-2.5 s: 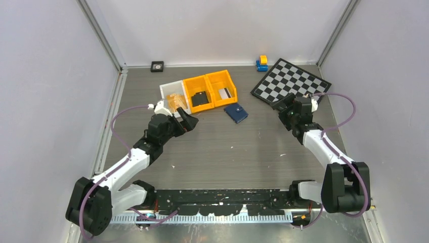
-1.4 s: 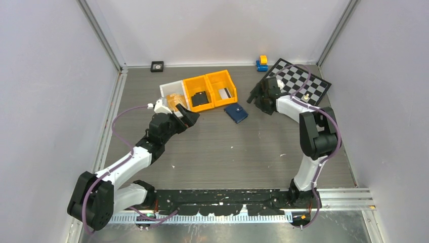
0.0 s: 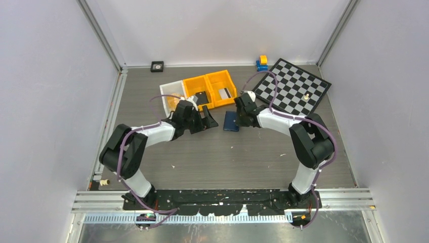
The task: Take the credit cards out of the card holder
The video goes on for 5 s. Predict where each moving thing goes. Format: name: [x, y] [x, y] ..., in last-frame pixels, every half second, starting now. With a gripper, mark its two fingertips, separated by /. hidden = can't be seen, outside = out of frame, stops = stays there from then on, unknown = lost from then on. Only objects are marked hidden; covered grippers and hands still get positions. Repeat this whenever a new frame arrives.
robot's left gripper: [205, 128]/[218, 124] [210, 132]/[222, 129] [208, 128]/[221, 126] [205, 127]/[218, 124] [206, 126]/[219, 124] [214, 131]/[227, 130] [227, 129]/[236, 130] [224, 128]/[231, 129] [222, 127]/[234, 128] [221, 128]/[232, 129] [215, 127]/[227, 127]
robot's right gripper: [238, 123]/[240, 123] [235, 124]/[237, 124] [233, 123]/[248, 125] [240, 124]/[240, 124] [239, 119]/[239, 119] [235, 120]/[235, 120] [233, 120]/[233, 120] [235, 119]/[235, 119] [234, 119]/[234, 119] [236, 120]/[249, 122] [241, 125]/[242, 125]

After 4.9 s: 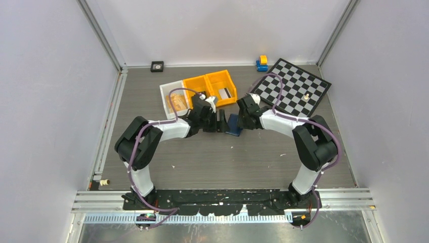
robot's left gripper: [217, 128]/[229, 128] [215, 124]/[228, 125] [220, 125]/[233, 127] [224, 126]/[228, 127] [216, 121]/[217, 120] [213, 126]/[222, 124] [217, 128]/[229, 126] [221, 126]/[232, 126] [217, 125]/[223, 124] [219, 125]/[222, 124] [216, 125]/[219, 124]
robot's right gripper: [239, 125]/[244, 126] [239, 124]/[240, 124] [236, 121]/[237, 121] [235, 122]/[237, 122] [239, 121]/[240, 121] [240, 121]/[241, 122] [238, 122]/[239, 122] [236, 121]/[237, 122] [236, 121]/[237, 122] [232, 120]/[244, 122] [237, 121]/[251, 127]

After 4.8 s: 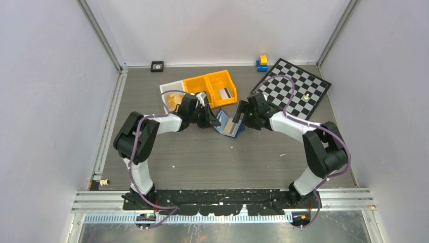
robot's left gripper: [217, 125]/[220, 123] [216, 125]/[219, 124] [214, 127]/[222, 123] [212, 127]/[222, 123] [214, 128]/[227, 126] [217, 128]/[230, 127] [219, 130]/[224, 129] [217, 129]/[221, 128] stops
robot's right gripper: [234, 121]/[249, 125] [232, 124]/[240, 128] [232, 124]/[233, 125] [232, 124]/[233, 125] [233, 125]/[235, 125] [233, 125]/[234, 126] [233, 125]/[234, 126] [230, 124]/[236, 127] [225, 121]/[236, 127] [227, 122]/[235, 127] [230, 123]/[230, 123]

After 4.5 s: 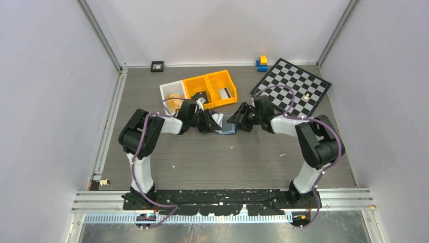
blue card holder: [224, 124] [223, 123] [223, 122] [222, 120] [221, 119] [220, 120] [218, 121] [221, 117] [221, 115] [220, 115] [218, 115]
robot's left gripper: [219, 129]/[221, 128] [217, 129]/[223, 125] [214, 128]/[223, 123] [211, 129]/[220, 126] [205, 125]/[213, 122] [208, 127]/[219, 122] [212, 124]/[214, 122] [215, 119]/[216, 119] [215, 115]/[215, 114] [214, 114]/[214, 114] [212, 114]/[212, 114]
robot's right gripper: [228, 122]/[234, 127] [230, 123]/[230, 123] [231, 123]/[231, 123] [230, 121]/[231, 121] [231, 120]/[231, 120] [230, 121]/[230, 121] [228, 122]/[228, 122] [223, 118]/[231, 122] [224, 115]/[230, 117] stops

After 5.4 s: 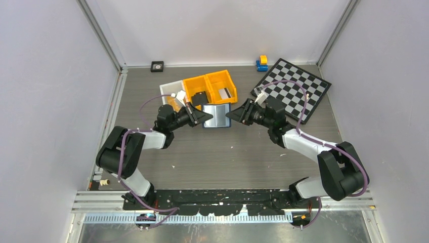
blue card holder: [217, 115] [217, 116] [217, 117] [218, 118] [222, 122] [223, 124] stops
robot's left gripper: [212, 115]/[212, 115] [212, 116]/[212, 116] [213, 116]/[213, 116] [213, 118]/[213, 118] [217, 121]/[218, 121] [220, 123]/[220, 123] [215, 125]/[222, 121] [214, 128]/[227, 125] [214, 126]/[222, 124] [211, 123]/[215, 121] [206, 125]/[215, 122]
robot's right gripper: [226, 115]/[229, 116] [228, 116]/[229, 117] [228, 117]/[229, 118] [227, 118]/[229, 119] [225, 122]/[231, 124] [222, 124]/[228, 125] [227, 127]/[229, 127] [227, 127]/[230, 128] [227, 128]/[230, 129] [226, 127]/[228, 127] [229, 129]/[232, 129]

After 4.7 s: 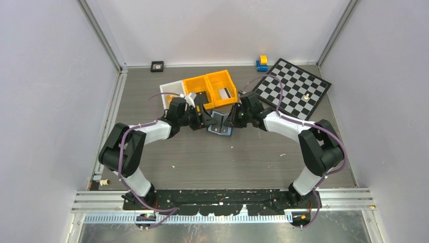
blue card holder: [221, 124] [225, 125] [227, 124] [229, 123] [231, 121] [229, 122] [224, 125] stops
robot's left gripper: [209, 125]/[216, 122] [205, 126]/[216, 122] [188, 119]/[201, 115] [185, 123]/[197, 117] [195, 124]/[208, 120] [203, 125]/[215, 123] [208, 125]/[218, 123] [212, 125]/[213, 125] stops
robot's right gripper: [225, 125]/[227, 125] [229, 126]/[231, 126] [233, 124]/[235, 125] [239, 113]/[242, 114] [240, 120]/[243, 121] [234, 123]/[236, 124] [227, 127]/[230, 127] [226, 128]/[228, 128] [226, 125]/[235, 126] [233, 117]/[244, 120] [224, 123]/[226, 123]

